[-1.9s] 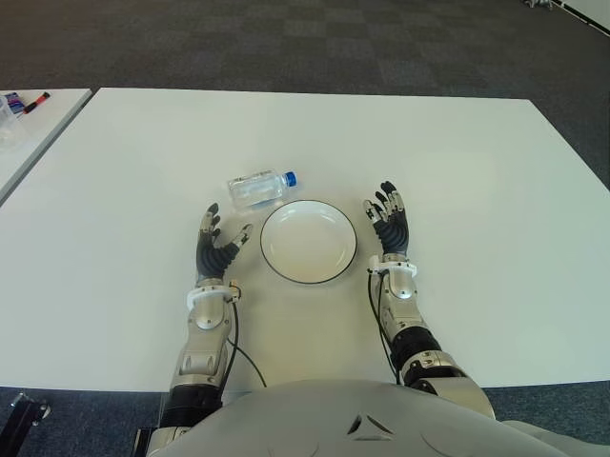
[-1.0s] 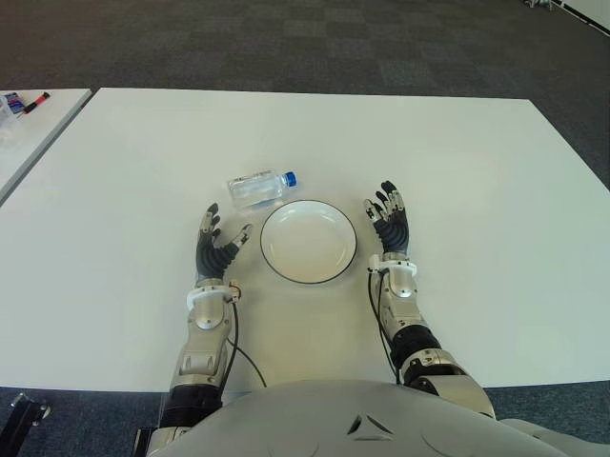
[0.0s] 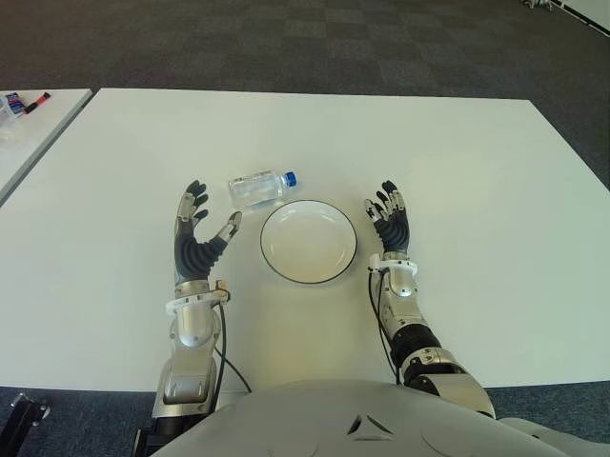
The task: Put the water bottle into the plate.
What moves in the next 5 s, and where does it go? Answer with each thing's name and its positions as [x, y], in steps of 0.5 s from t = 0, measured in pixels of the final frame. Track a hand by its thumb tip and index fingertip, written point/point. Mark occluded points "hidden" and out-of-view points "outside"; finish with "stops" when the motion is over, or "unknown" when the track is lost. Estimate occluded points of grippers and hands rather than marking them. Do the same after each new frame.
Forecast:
left robot hand: [238, 213]/[197, 181] [232, 208]/[190, 177] [231, 198]/[177, 150] [237, 201]/[193, 149] [230, 191]/[202, 142] [233, 181]/[217, 135] [236, 170]/[231, 132] [244, 168]/[242, 130] [253, 169]/[251, 132] [257, 169]/[257, 136] [261, 169]/[263, 139]

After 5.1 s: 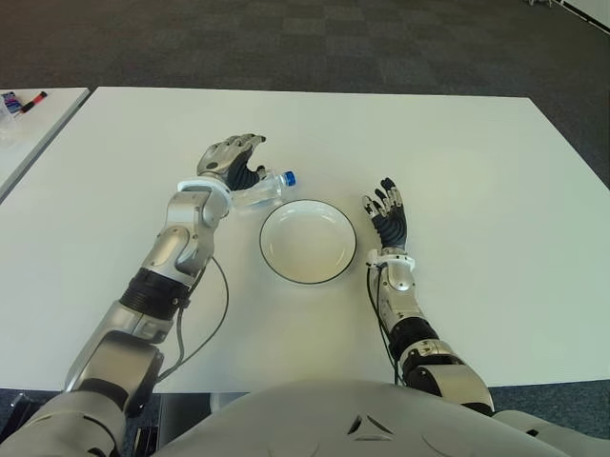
left robot hand: [262, 168]/[264, 139] [267, 173]/[266, 142] [267, 186]/[268, 147] [266, 201]/[269, 151] [265, 205]/[268, 154] [263, 210]/[265, 160] [261, 210]/[263, 163] [260, 210]/[261, 163] [262, 212]/[263, 167] [268, 212]/[272, 167] [272, 209]/[283, 167]

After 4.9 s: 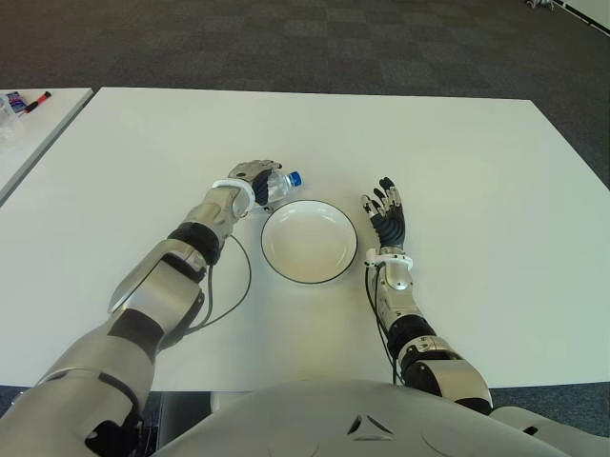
clear water bottle with blue cap: [266, 189] [263, 187] [262, 187] [262, 187] [261, 187] [259, 187] [255, 189] [254, 189] [250, 187] stops
left robot hand: [273, 209]/[281, 167] [272, 208]/[289, 167] [271, 208]/[288, 167] [270, 208]/[287, 167] [270, 207]/[286, 168] [271, 207]/[283, 170] [270, 207]/[278, 173] [270, 205]/[276, 176] [271, 203]/[273, 175] stops

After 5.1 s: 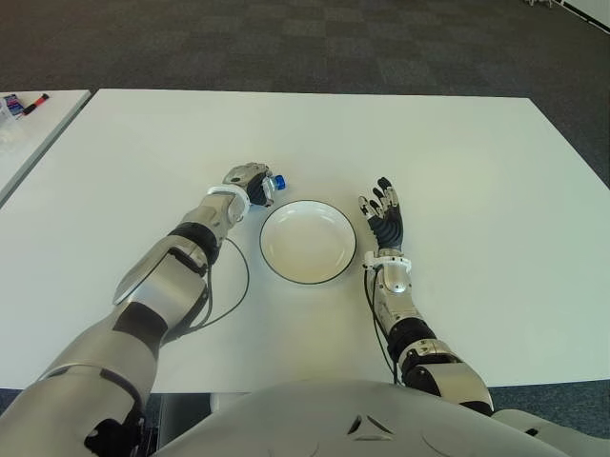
left robot hand: [272, 203]/[271, 175] [271, 203]/[270, 172] [270, 203]/[269, 164] [271, 204]/[268, 161] [275, 207]/[272, 159] [279, 207]/[281, 161] [279, 206]/[282, 161] [277, 205]/[275, 158] [270, 203]/[264, 157] [265, 202]/[256, 156] [263, 201]/[254, 156]

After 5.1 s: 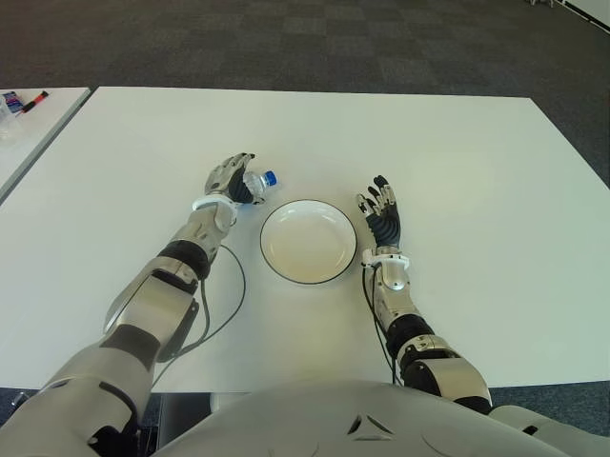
clear water bottle with blue cap: [241, 188] [240, 188] [239, 189] [254, 197] [263, 204] stops
left robot hand: [263, 201]/[254, 156] [262, 201]/[253, 156] [261, 201]/[252, 156] [278, 208]/[271, 162] [282, 211]/[272, 164] [283, 212]/[273, 162] [282, 212]/[271, 163] [281, 213]/[270, 164] [280, 213]/[269, 164] [279, 213]/[266, 163] [272, 214]/[258, 166]

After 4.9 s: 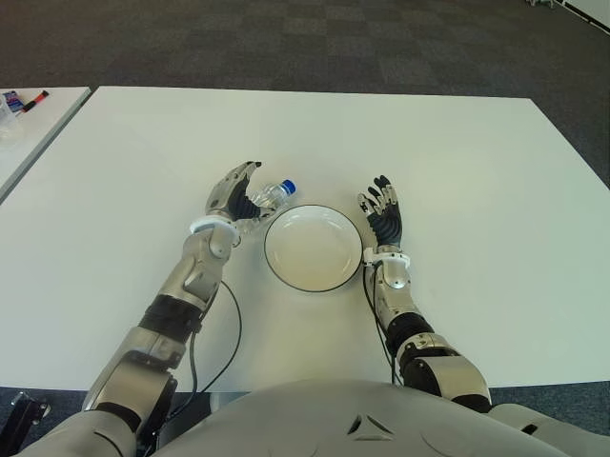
left robot hand: [274, 212]/[260, 164] [267, 219]/[253, 173] [263, 225]/[253, 182] [265, 226]/[253, 181] [270, 223]/[257, 175] [276, 223]/[261, 173] [280, 224]/[265, 175] [281, 224]/[267, 175] [278, 225]/[264, 176] [274, 225]/[261, 176] [273, 224]/[260, 175]

